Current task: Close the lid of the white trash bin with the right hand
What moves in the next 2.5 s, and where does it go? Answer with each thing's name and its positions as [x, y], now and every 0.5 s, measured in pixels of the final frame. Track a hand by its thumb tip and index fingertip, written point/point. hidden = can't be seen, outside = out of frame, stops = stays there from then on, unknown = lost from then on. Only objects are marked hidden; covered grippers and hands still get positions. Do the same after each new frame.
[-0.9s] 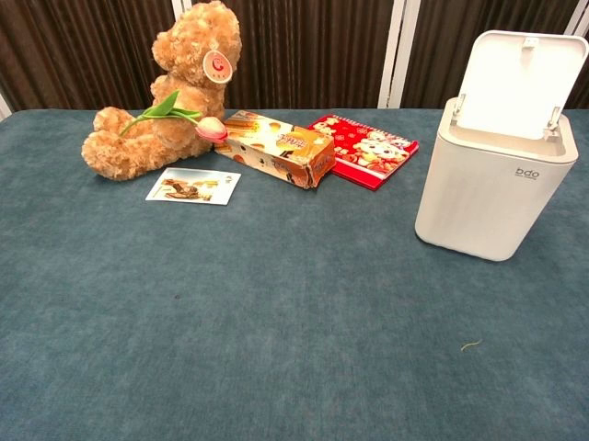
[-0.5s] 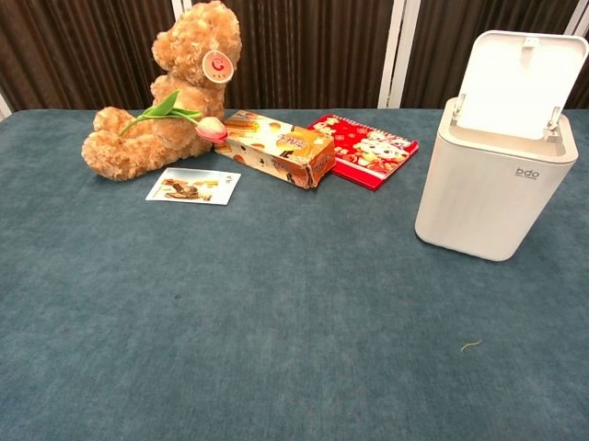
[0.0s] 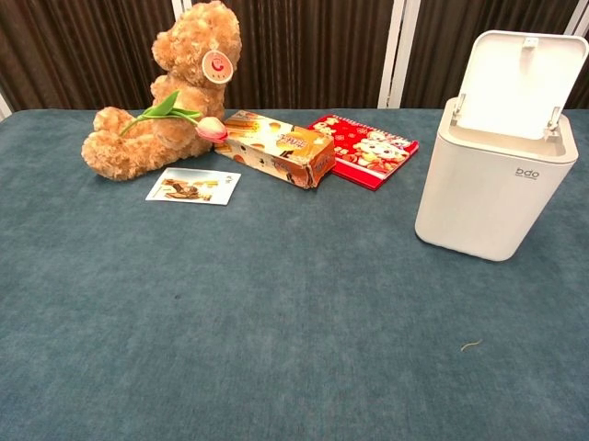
white trash bin lid: [517, 85] [517, 85] [517, 96] [509, 122] [507, 128] [507, 128]
right hand: outside [534, 102]/[510, 27] [570, 145]/[520, 66] [583, 196]/[515, 123] outside outside

